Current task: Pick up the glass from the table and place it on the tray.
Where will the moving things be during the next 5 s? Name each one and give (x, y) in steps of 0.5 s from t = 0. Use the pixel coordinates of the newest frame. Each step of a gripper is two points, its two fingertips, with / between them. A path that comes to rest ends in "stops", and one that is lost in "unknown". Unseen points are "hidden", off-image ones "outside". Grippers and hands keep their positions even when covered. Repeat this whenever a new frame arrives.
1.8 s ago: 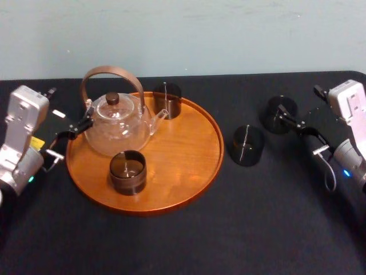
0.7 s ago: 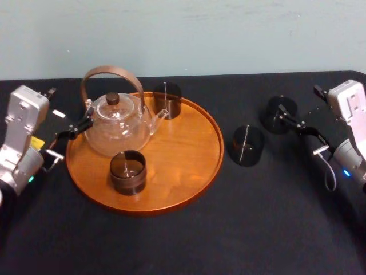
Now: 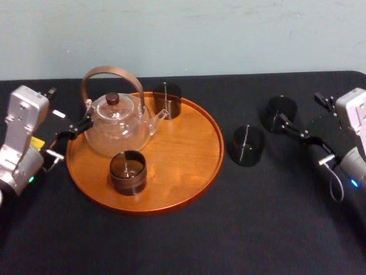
robot's right gripper: (284, 118)/(316, 100) (278, 134)/(310, 113) (263, 149)/(293, 128) (250, 160)/(278, 139) (246, 164)/(274, 144) (246, 163)/(273, 144) (241, 157)/(267, 140) (235, 153)/(260, 137) (230, 151)/(255, 134) stops

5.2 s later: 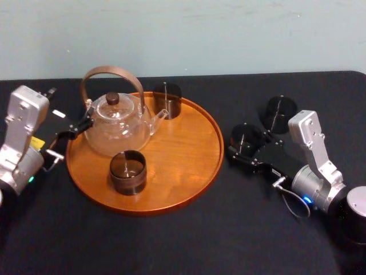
smoky glass cup: (245, 144) (245, 138) (234, 134) (210, 137) (190, 147) (184, 154) (179, 158) stops
robot's right gripper: (232, 150)/(254, 135) (231, 146)/(254, 130) (220, 141)/(243, 123) (195, 147)/(216, 126) (176, 158)/(196, 136) (170, 164)/(190, 142) (166, 168)/(185, 146) (166, 168)/(186, 145) (168, 169)/(189, 145) (181, 181)/(203, 156) (223, 165)/(248, 144)

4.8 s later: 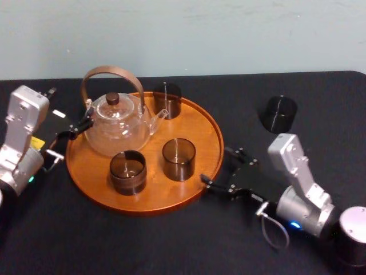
robot's right gripper: (201, 178)/(224, 154) (260, 145)/(287, 129) (277, 139)/(304, 127) (278, 135)/(306, 125) (280, 126)/(307, 117) (274, 121)/(301, 113) (269, 118)/(295, 110) (263, 119)/(288, 110) stops

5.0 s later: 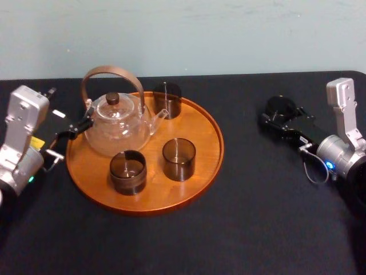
smoky glass cup: (279, 115) (279, 115) (279, 115) (279, 115) (279, 115) (279, 115) (280, 113) (280, 104) (265, 99) (242, 101) (225, 105)
robot's right gripper: (265, 118)/(287, 110) (265, 118)/(287, 110) (265, 118)/(287, 110) (265, 118)/(287, 110) (265, 118)/(287, 110) (265, 118)/(287, 110) (264, 118)/(286, 110) (266, 107)/(289, 99) (249, 104)/(271, 93) (224, 107)/(245, 95) (208, 111)/(228, 97)

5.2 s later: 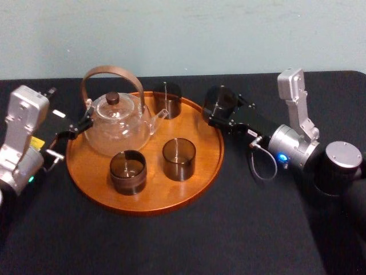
smoky glass cup: (219, 106) (209, 109) (201, 112) (195, 116) (196, 117) (196, 117) (199, 112) (197, 114) (194, 118) (193, 121) (192, 123)
robot's right gripper: (205, 112)/(225, 98) (195, 115)/(214, 102) (187, 119)/(206, 105) (181, 123)/(199, 108) (182, 123)/(200, 109) (182, 123)/(200, 109) (185, 118)/(203, 104) (183, 120)/(201, 106) (180, 125)/(198, 110) (180, 125)/(199, 110) (181, 129)/(200, 113)

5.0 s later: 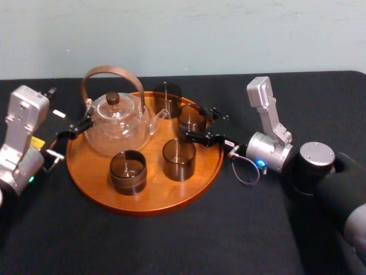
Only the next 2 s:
robot's right gripper: (181, 129)/(200, 113) (189, 136)/(208, 120) (218, 127)/(239, 110) (255, 113)/(278, 98) (283, 102)/(308, 90)

